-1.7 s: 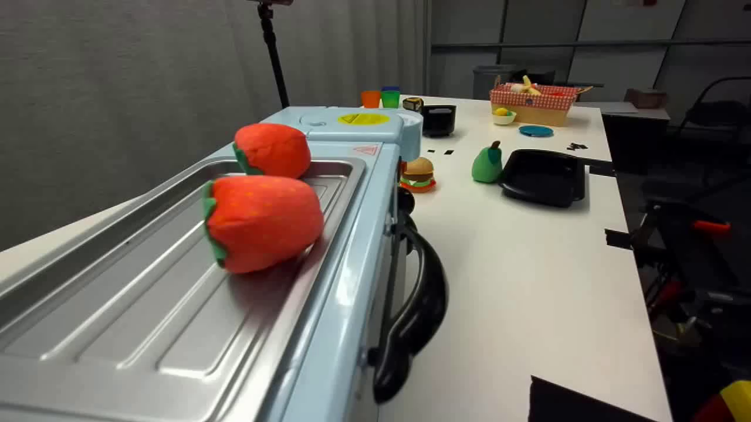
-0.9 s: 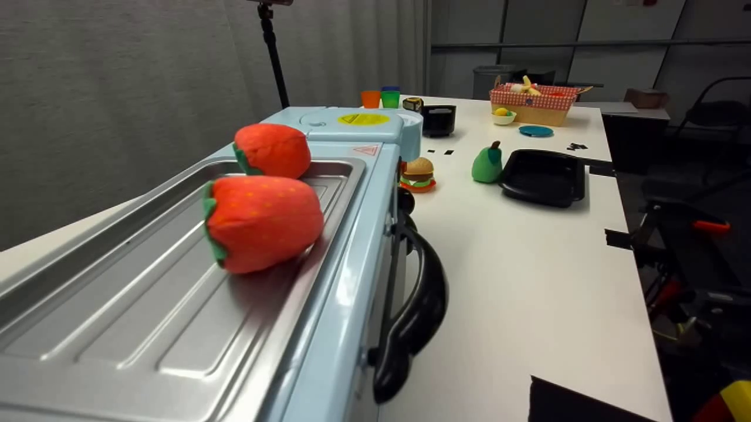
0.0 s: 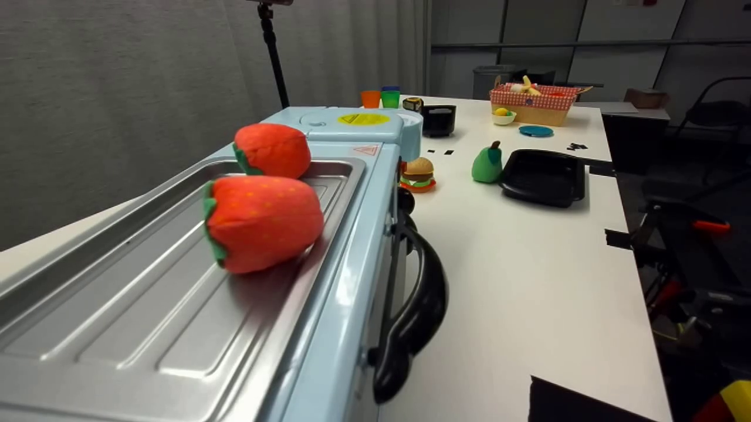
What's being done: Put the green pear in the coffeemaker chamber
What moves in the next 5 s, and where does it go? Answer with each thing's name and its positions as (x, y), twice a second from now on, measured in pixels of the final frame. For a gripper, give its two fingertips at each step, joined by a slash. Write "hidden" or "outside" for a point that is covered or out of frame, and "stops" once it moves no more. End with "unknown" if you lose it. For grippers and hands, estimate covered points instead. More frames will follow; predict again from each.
gripper: outside outside outside outside (570, 12)/(569, 17) (543, 31)/(538, 38) (527, 53)/(522, 63) (515, 77)/(510, 89) (505, 96)/(500, 110) (496, 113)/(490, 126) (497, 126)/(491, 140)

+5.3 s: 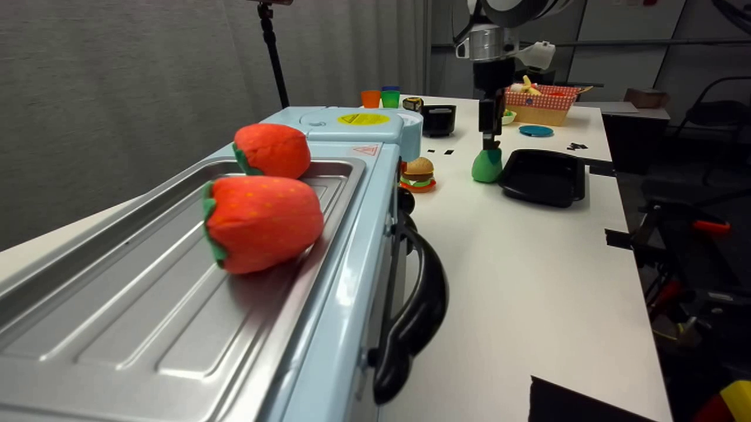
green plush pear: (487, 164) (488, 163) (488, 160) (489, 144) (491, 103) (482, 52) (451, 28) (419, 39) (408, 67) (402, 72) (397, 77)
gripper: (496, 135)/(489, 149) (493, 152)/(487, 167) (492, 165)/(489, 174) (488, 154)/(486, 158) (494, 119)/(493, 123) (482, 63)/(483, 66) (449, 41)/(451, 44) (417, 58)/(418, 61) (407, 85)/(408, 88) (400, 88)/(401, 92) (398, 92)/(398, 96)

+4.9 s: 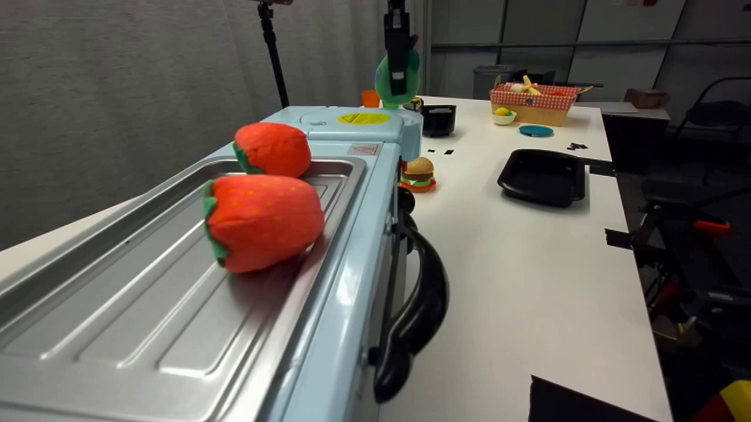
green plush pear: (398, 76) (393, 80) (392, 81) (394, 82) (393, 89) (391, 94) (391, 95) (396, 100) stops
gripper: (399, 92)/(399, 95) (394, 95)/(394, 98) (393, 98)/(393, 100) (396, 99)/(396, 101) (397, 94)/(397, 99) (397, 87)/(397, 93) (396, 86)/(398, 92) (393, 86)/(395, 93) (368, 75)/(380, 83) (400, 17)/(431, 32) outside

